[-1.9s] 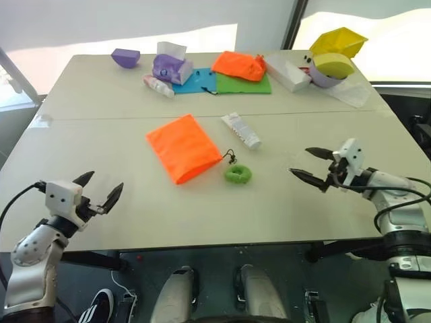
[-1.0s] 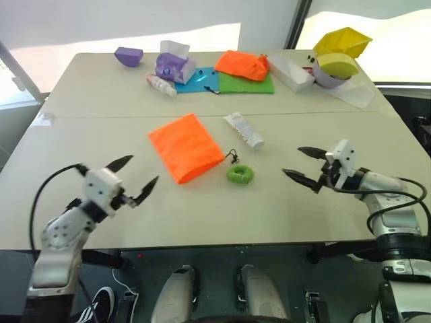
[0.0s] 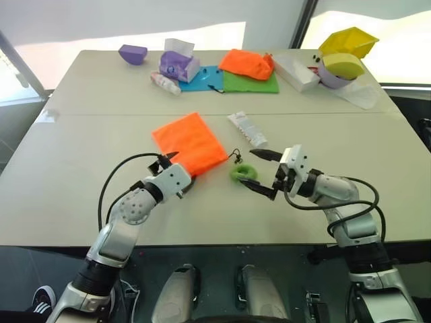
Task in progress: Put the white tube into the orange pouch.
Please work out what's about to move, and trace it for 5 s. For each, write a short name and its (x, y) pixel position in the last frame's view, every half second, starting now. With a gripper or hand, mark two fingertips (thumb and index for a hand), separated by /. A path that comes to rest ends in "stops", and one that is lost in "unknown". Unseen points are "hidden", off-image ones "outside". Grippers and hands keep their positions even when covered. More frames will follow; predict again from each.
orange drawstring pouch: (190, 145) (189, 144) (188, 143) (188, 143) (186, 144) (187, 144) (187, 143) (188, 143) (187, 143) (180, 142) (174, 143)
white tube: (248, 130) (248, 130) (247, 130) (246, 130) (244, 130) (243, 127) (227, 179) (219, 178) (208, 167) (192, 159) hidden
green fuzzy ring: (244, 174) (244, 174) (242, 173) (242, 173) (240, 172) (240, 172) (239, 171) (241, 170) (242, 170) (240, 167) (237, 165)
left gripper: (179, 151)/(196, 175) (180, 161)/(186, 169) (181, 164)/(185, 167) (183, 162)/(186, 166) stops
right gripper: (249, 151)/(236, 178) (250, 148)/(236, 175) (253, 140)/(237, 164) (256, 131)/(240, 143) (257, 135)/(242, 146) (259, 136)/(247, 144) (251, 183)/(242, 198) (242, 182)/(231, 196) (226, 171)/(215, 182) (210, 168)/(200, 177) (196, 165)/(189, 173)

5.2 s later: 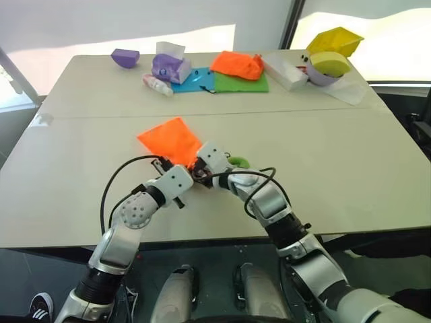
orange drawstring pouch: (172, 143) (170, 143) (173, 144) (174, 149) (173, 149) (173, 149) (174, 151) (178, 151) stops
green fuzzy ring: (236, 165) (235, 165) (238, 166) (236, 166) (235, 164) (234, 162) (240, 155) (239, 155) (238, 154) stops
left gripper: (185, 166)/(189, 169) (181, 161)/(184, 165) (185, 167)/(188, 170) (171, 178)/(174, 182) (171, 179)/(174, 182) (171, 178)/(174, 182) (171, 177)/(181, 189) (195, 153)/(208, 169) (214, 144)/(226, 161) (218, 148)/(228, 164) (220, 148)/(228, 162)
right gripper: (190, 164)/(185, 170) (182, 157)/(176, 165) (186, 160)/(181, 177) (220, 161)/(207, 188) (233, 155)/(223, 172) (235, 161)/(228, 168) (242, 157)/(236, 162) (240, 157)/(235, 162) (239, 155)/(234, 160) stops
human hand: outside outside outside (417, 137)/(410, 135) outside outside (424, 146)/(418, 141) outside outside outside (426, 148)/(420, 143)

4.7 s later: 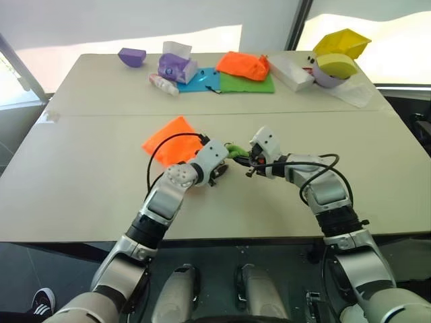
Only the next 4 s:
orange drawstring pouch: (177, 148) (178, 148) (177, 148) (180, 145) (182, 143) (183, 143) (188, 143) (192, 144) (196, 143)
green fuzzy ring: (237, 152) (237, 152) (238, 150) (251, 137) (259, 129) (261, 131) (264, 136) (267, 141) (271, 144)
left gripper: (219, 149)/(228, 165) (220, 147)/(228, 161) (218, 153)/(223, 161) (208, 161)/(212, 165) (201, 164)/(205, 168) (191, 162)/(198, 167) (167, 159)/(181, 166) (143, 156)/(164, 165) (129, 154)/(154, 165)
right gripper: (238, 154)/(233, 158) (238, 154)/(233, 158) (240, 152)/(235, 156) (254, 138)/(249, 142) (262, 129)/(257, 134) (265, 130)/(258, 137) (272, 131)/(261, 143) (279, 132)/(264, 149) (269, 143)/(254, 166)

